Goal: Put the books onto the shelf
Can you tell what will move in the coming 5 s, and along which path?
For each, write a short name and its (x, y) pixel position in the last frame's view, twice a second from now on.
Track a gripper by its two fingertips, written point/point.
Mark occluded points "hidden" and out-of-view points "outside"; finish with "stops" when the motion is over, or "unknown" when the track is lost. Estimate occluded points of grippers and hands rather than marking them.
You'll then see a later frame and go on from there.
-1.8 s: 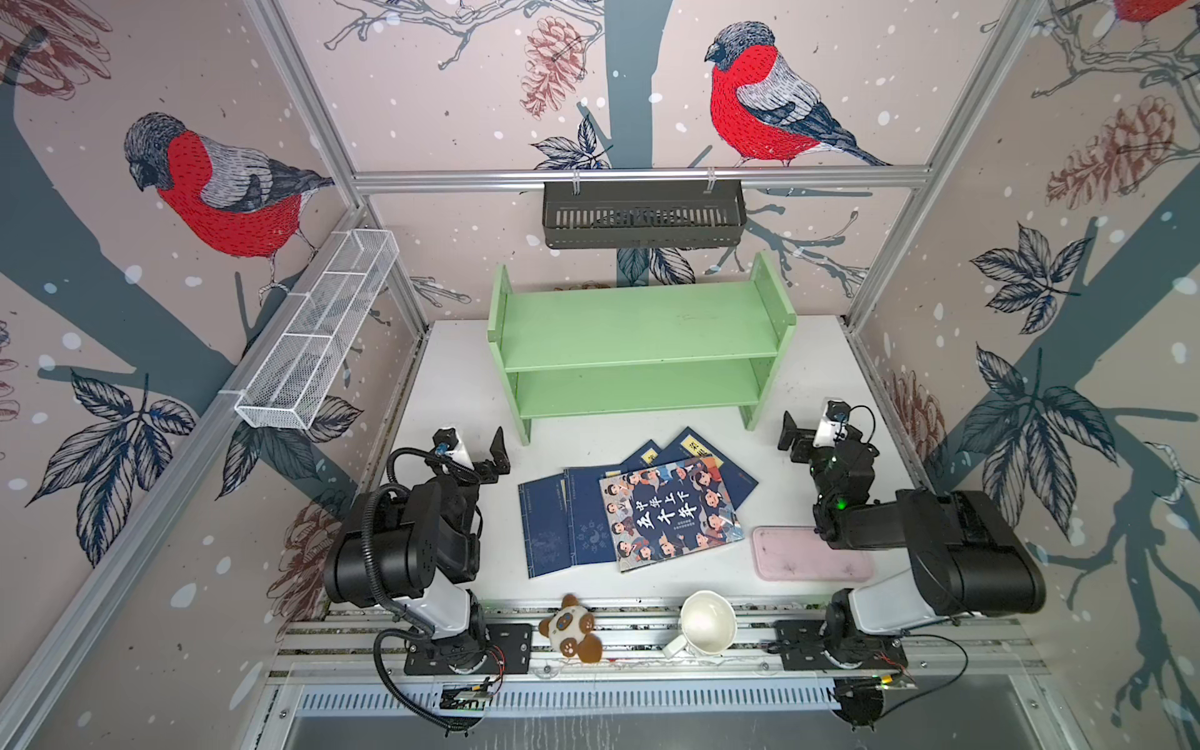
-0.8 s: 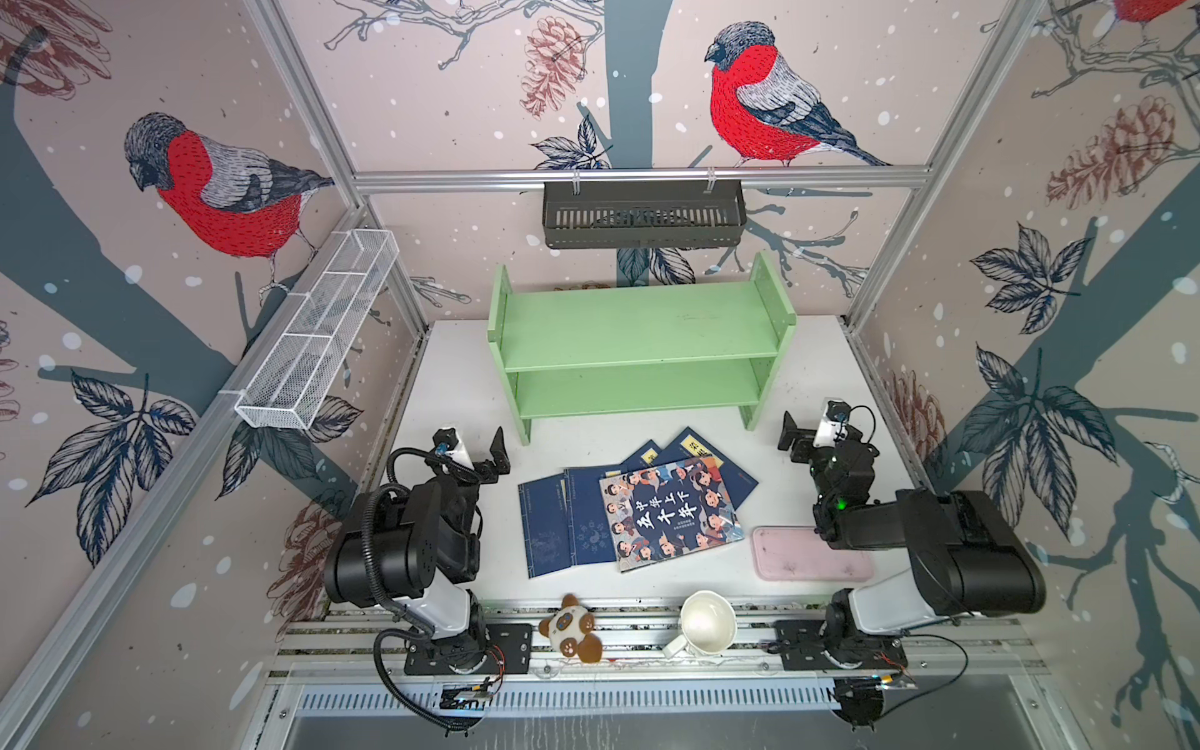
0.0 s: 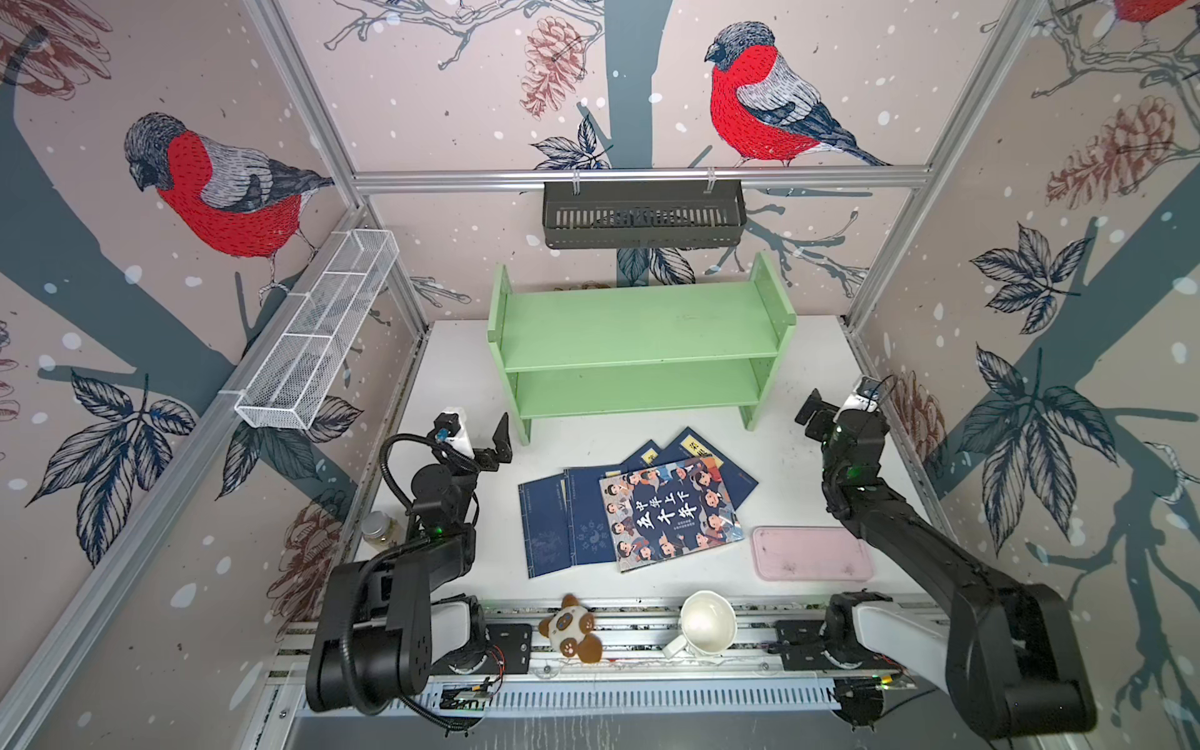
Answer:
robot's left gripper: (460, 413)/(506, 415) (485, 410)/(526, 419) (489, 417)/(529, 421) (494, 417)/(529, 410) (530, 450)/(557, 439) (554, 458)/(581, 453) (564, 467)/(590, 464) (577, 474)/(602, 466) (583, 483)/(608, 477) (589, 487)/(613, 484) (592, 481)/(618, 484)
robot's right gripper: (820, 390)/(867, 410) (815, 425)/(858, 453) (773, 440)/(811, 464) (735, 466)/(770, 486) (721, 503)/(754, 526) (712, 521)/(743, 545) (706, 525)/(736, 551) (689, 529)/(721, 553) (694, 532)/(723, 559) (691, 520)/(716, 547) (700, 517)/(716, 544)

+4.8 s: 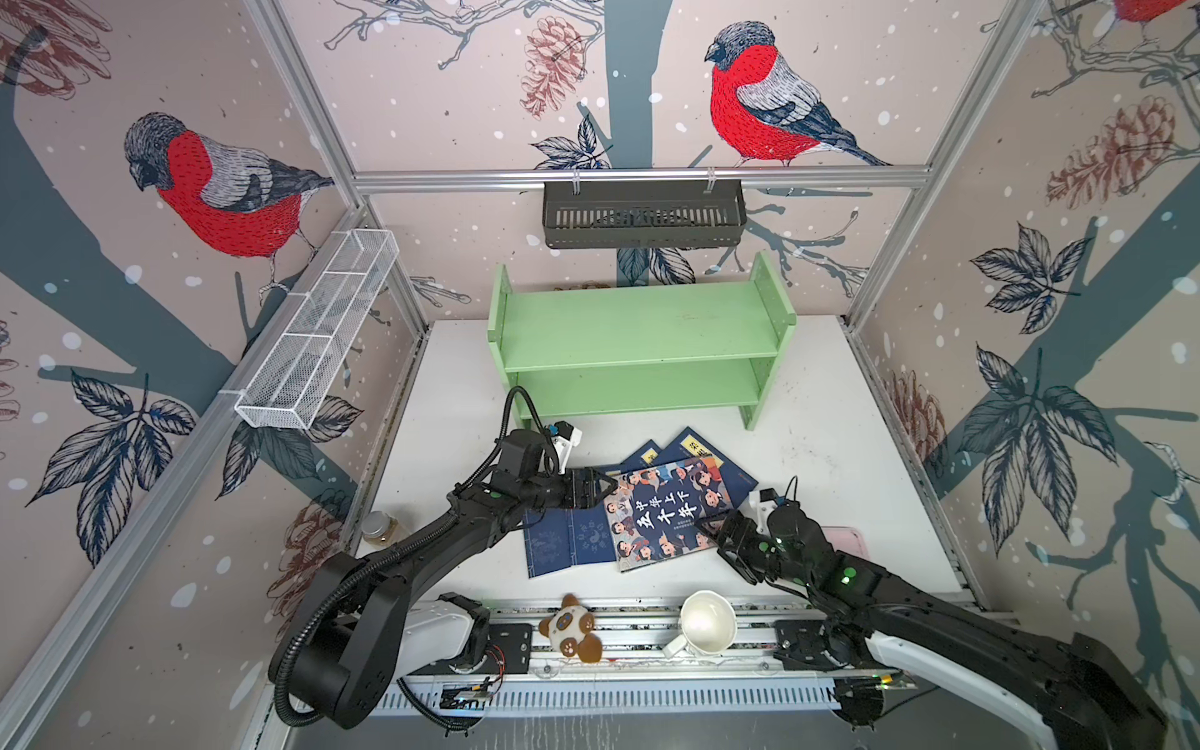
robot's left gripper: (592, 486)/(616, 485) (596, 471)/(623, 478) (603, 476)/(627, 484) (611, 484)/(632, 491) (618, 479)/(639, 489) (610, 466)/(634, 476) (615, 473)/(637, 482) stops
robot's right gripper: (695, 519)/(713, 545) (702, 517)/(717, 545) (691, 521)/(707, 547) (688, 521)/(702, 543) (689, 517)/(701, 537) (693, 515)/(704, 536) (688, 515)/(700, 535) (685, 513)/(695, 530) stops

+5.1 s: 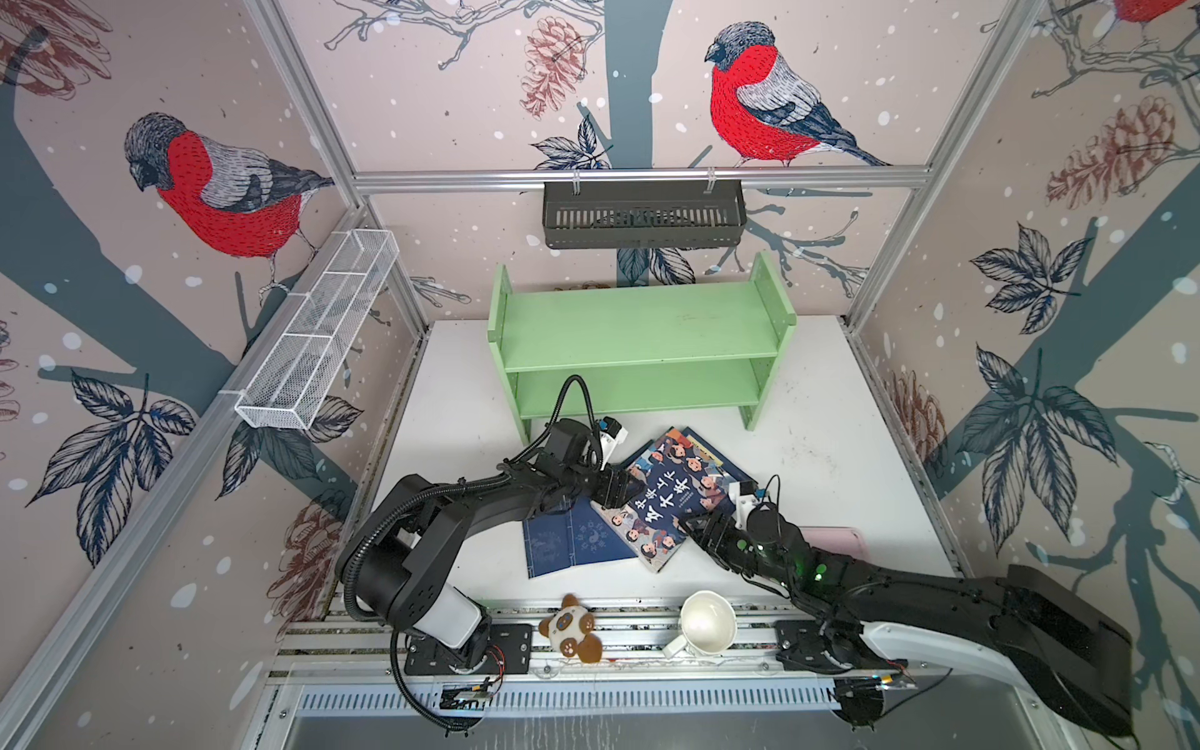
illustrated book with Chinese title: (666, 497) (668, 499) (675, 503) (679, 501) (682, 497) (693, 489) (696, 476) (684, 459) (671, 447) (658, 436) (647, 432)
robot's left gripper: (622, 477)/(644, 488) (626, 481)/(647, 492) (637, 493)/(654, 502) (639, 494)/(656, 504) (635, 479)/(654, 494) (619, 448)/(641, 465) (600, 429)/(628, 440) (590, 458)/(610, 453) (592, 482)/(605, 470) (598, 478)/(609, 467) (604, 468)/(613, 458)
robot's right gripper: (677, 517)/(688, 529) (677, 520)/(688, 534) (681, 526)/(690, 538) (682, 512)/(686, 518) (685, 510)/(688, 515) (697, 504)/(699, 509) (699, 491)/(701, 496) (686, 474)/(689, 479) (672, 460)/(674, 465) (659, 448)/(661, 453) (645, 446)/(646, 452)

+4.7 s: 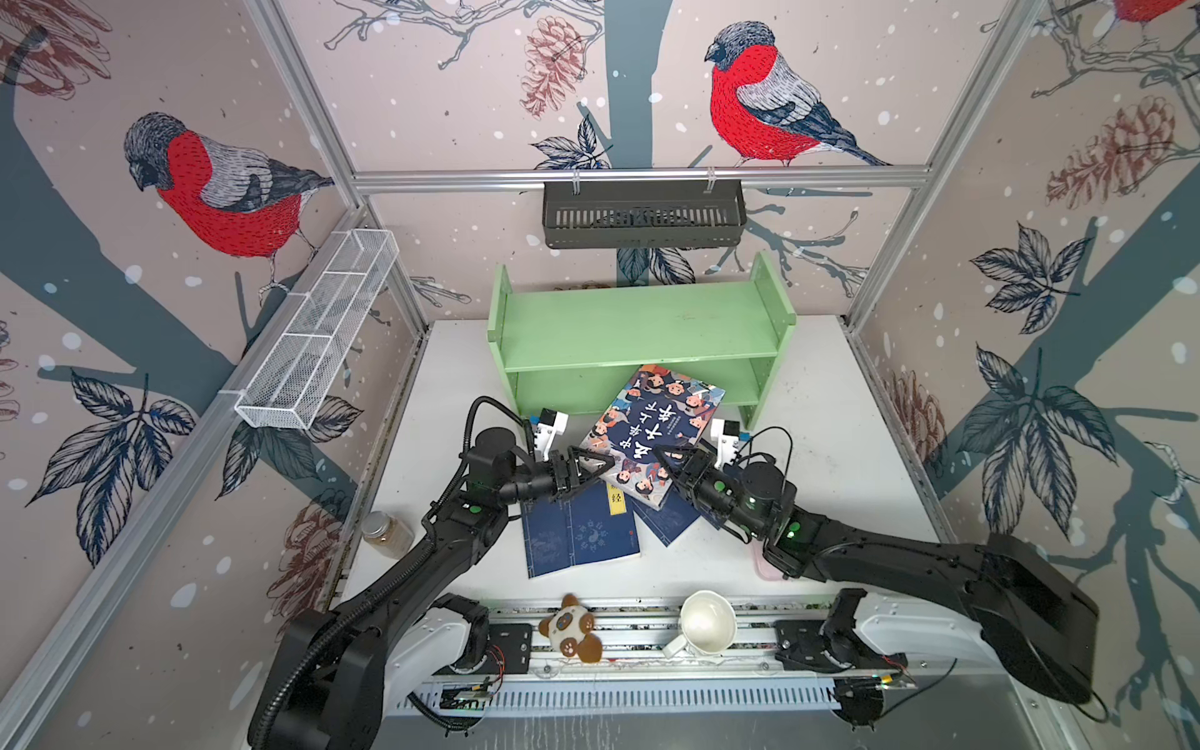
illustrated book with Chinese title: (652, 433) (643, 432) (639, 433) (638, 436) (637, 438) (646, 430) (648, 412) (640, 401) (629, 399) (622, 399) (618, 399)
robot's left gripper: (603, 473)/(613, 462) (602, 462)/(609, 453) (600, 456)/(602, 451) (599, 463)/(602, 459) (598, 467)/(601, 463) (575, 461)/(595, 456) (547, 454)/(576, 453) (550, 457)/(577, 448) (560, 458)/(581, 444) (568, 445)/(582, 431) (574, 443)/(583, 432)
robot's right gripper: (653, 446)/(654, 452) (642, 444)/(642, 450) (640, 445)/(641, 450) (652, 443)/(653, 450) (656, 437)/(656, 442) (662, 428)/(662, 434) (666, 414)/(667, 420) (649, 401)/(650, 408) (641, 401)/(641, 408) (635, 402)/(635, 409) (632, 404)/(631, 411)

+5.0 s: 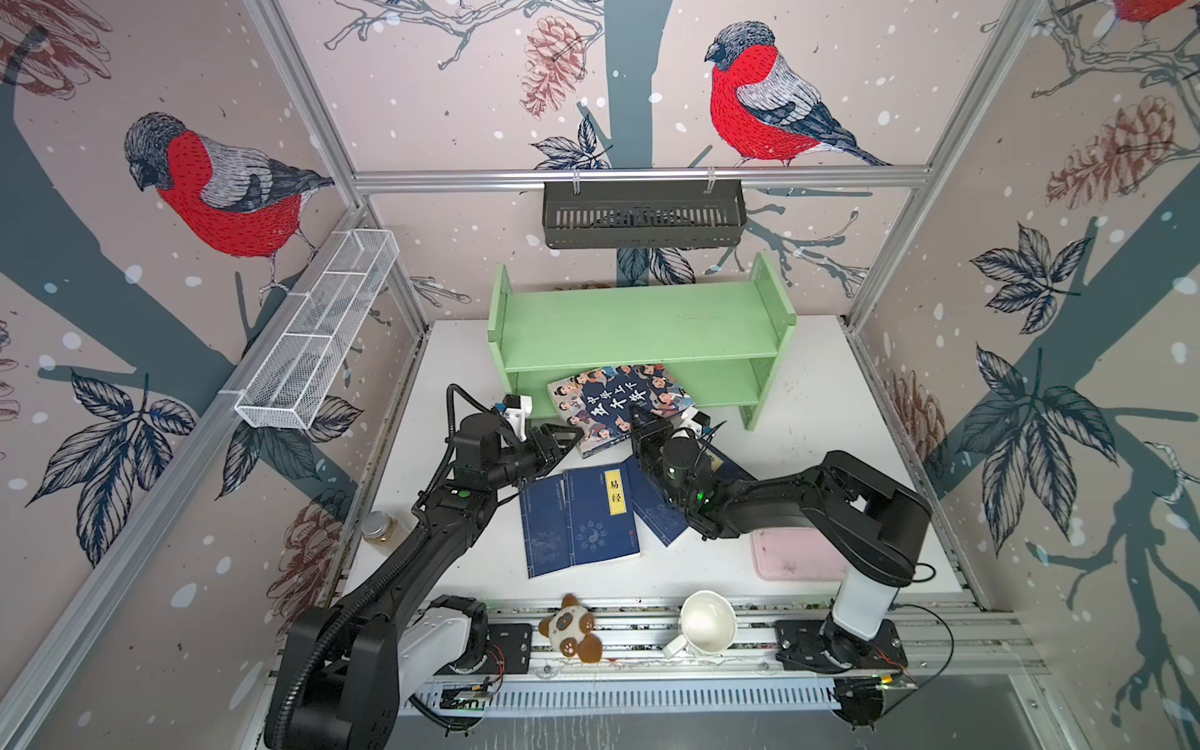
illustrated book with Chinese title: (619, 399) (615, 399) (613, 398) (611, 397) (607, 394) (603, 389) (599, 385) (594, 385) stops
robot's left gripper: (574, 443)/(583, 432) (573, 445)/(584, 432) (579, 437)/(583, 431) (570, 436)/(574, 430) (564, 432)/(569, 423) (542, 430)/(564, 413) (528, 431)/(558, 421) (526, 433)/(558, 426) (532, 434)/(562, 434) (518, 439)/(547, 445) (517, 439)/(547, 444)
robot's right gripper: (632, 404)/(631, 411) (629, 404)/(627, 411) (629, 402)/(626, 414) (629, 403)/(625, 418) (621, 406)/(620, 413) (615, 397)/(615, 404) (610, 391)/(611, 398) (601, 381)/(603, 399) (597, 384)/(601, 406) stops

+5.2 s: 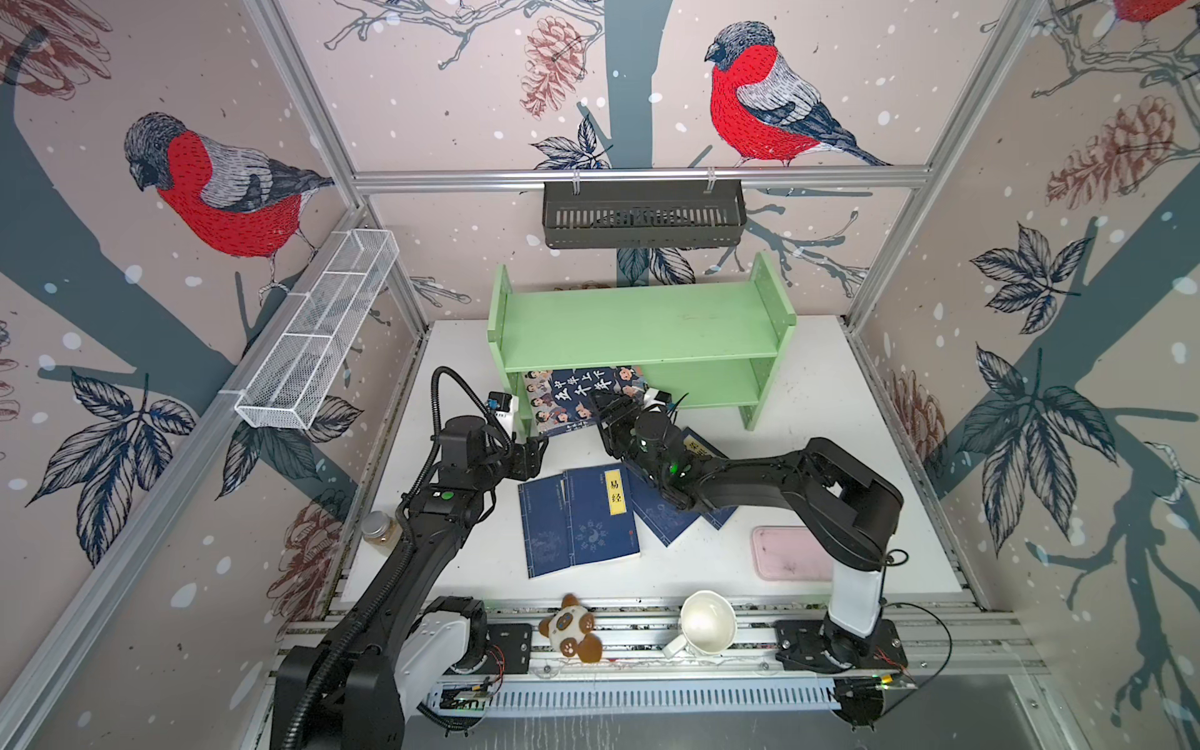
robot's left gripper: (517, 435)/(547, 440) (508, 429)/(539, 430) (503, 422)/(536, 422) (494, 418)/(529, 418) (496, 437)/(531, 440) (497, 428)/(532, 433) (496, 426)/(532, 431) (496, 425)/(531, 428) stops
robot's right gripper: (594, 390)/(597, 411) (595, 391)/(596, 413) (600, 394)/(601, 417) (600, 403)/(604, 424) (623, 415)/(630, 428) (673, 412)/(675, 415) (666, 405)/(668, 407) (657, 398)/(659, 400) (649, 395)/(651, 397) (648, 391)/(650, 393) (640, 385)/(642, 387)

